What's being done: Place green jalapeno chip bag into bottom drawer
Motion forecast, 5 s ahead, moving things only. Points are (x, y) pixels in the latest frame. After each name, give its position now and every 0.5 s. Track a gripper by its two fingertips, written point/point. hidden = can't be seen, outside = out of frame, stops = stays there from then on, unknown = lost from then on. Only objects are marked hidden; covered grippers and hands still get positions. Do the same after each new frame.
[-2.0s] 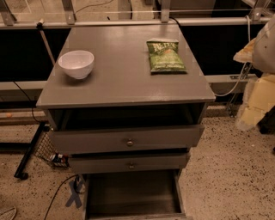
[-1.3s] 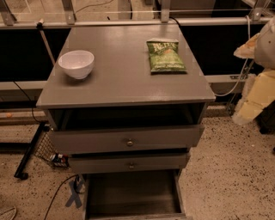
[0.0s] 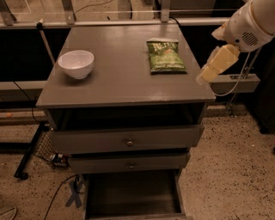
robot gripper: (200, 82)/(212, 34) (196, 78)/(210, 34) (190, 74)/(203, 34) (184, 73)/(200, 36) (181, 72)/(199, 38) (174, 71)/(193, 40) (168, 72)/(188, 41) (165, 73)/(185, 43) (162, 73)/(182, 44) (161, 73)/(178, 47) (162, 71)/(170, 54)

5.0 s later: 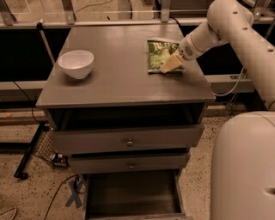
green jalapeno chip bag: (165, 56) (165, 55) (163, 52) (167, 52) (176, 59) (175, 66) (176, 77) (165, 96) (157, 112) (152, 124) (151, 131)
robot gripper: (162, 71)/(170, 54) (163, 67)/(166, 57) (164, 61)/(166, 54) (170, 61)/(172, 55) (180, 67)/(181, 61) (179, 75)/(180, 68) (181, 88)/(182, 80) (172, 107)/(173, 99) (165, 122)/(165, 114) (160, 134)/(160, 126) (158, 141)/(159, 132)

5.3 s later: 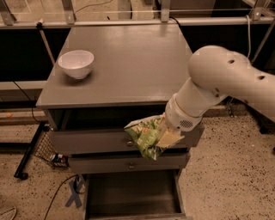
green jalapeno chip bag: (151, 136) (148, 147) (144, 156) (143, 163) (141, 172) (140, 178) (141, 181) (140, 183) (139, 185) (135, 187) (131, 189)
robot gripper: (157, 145)/(158, 137) (153, 156)/(154, 149) (149, 164)/(150, 157) (146, 171)/(147, 164) (144, 179)/(145, 173) (143, 185)/(144, 179) (144, 189)/(144, 183) (142, 190)/(143, 185) (141, 192)/(142, 186) (137, 195)/(138, 189) (133, 196)/(134, 191)

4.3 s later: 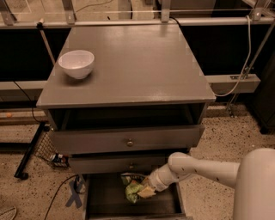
green jalapeno chip bag: (136, 187) (132, 188) (127, 190) (123, 190) (120, 191) (117, 191) (116, 192) (116, 193) (116, 194) stops
robot gripper: (138, 194)/(139, 189) (134, 196)/(135, 190) (128, 198)/(129, 192) (125, 198)/(126, 193) (122, 198)/(123, 193) (119, 199)/(120, 194) (117, 199)/(118, 194) (117, 201)/(119, 193) (119, 206)/(123, 188) (120, 211)/(126, 182) (126, 213)/(135, 181)

